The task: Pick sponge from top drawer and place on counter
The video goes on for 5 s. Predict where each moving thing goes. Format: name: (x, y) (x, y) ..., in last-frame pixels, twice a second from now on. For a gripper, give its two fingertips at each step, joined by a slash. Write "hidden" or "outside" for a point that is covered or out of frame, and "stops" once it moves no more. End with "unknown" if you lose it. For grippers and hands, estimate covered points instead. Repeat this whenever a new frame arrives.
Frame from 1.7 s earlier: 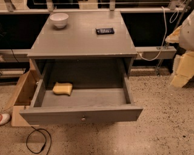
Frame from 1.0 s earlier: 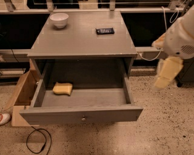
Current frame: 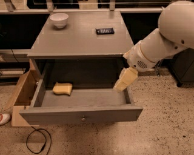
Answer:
yellow sponge: (63, 89) (63, 89) (63, 89) (63, 89) (63, 89) (63, 89) (63, 89) (63, 88) (63, 87) (66, 86) (69, 85)
robot gripper with yellow fingers: (116, 92)/(115, 85) (102, 95)/(102, 89) (84, 96)/(85, 89) (68, 96)/(69, 89) (59, 96)/(60, 88) (59, 96)/(60, 88) (61, 97)/(62, 88) (63, 96)/(64, 87) (65, 92)/(66, 84) (68, 91)/(69, 82) (71, 90)/(74, 81)

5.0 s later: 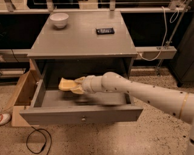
yellow sponge: (69, 85) (75, 79) (82, 72) (89, 60) (93, 38) (84, 21) (80, 20) (79, 23) (81, 32) (84, 39) (83, 40)
robot gripper with yellow fingers: (71, 90)/(74, 81) (78, 84)/(82, 75) (85, 78)/(89, 69) (90, 67)/(96, 58) (94, 46)/(101, 36) (85, 28)/(93, 19) (82, 26)/(89, 18) (81, 29)/(87, 21) (83, 36)/(87, 30) (85, 44)/(88, 37) (85, 44)/(87, 37)

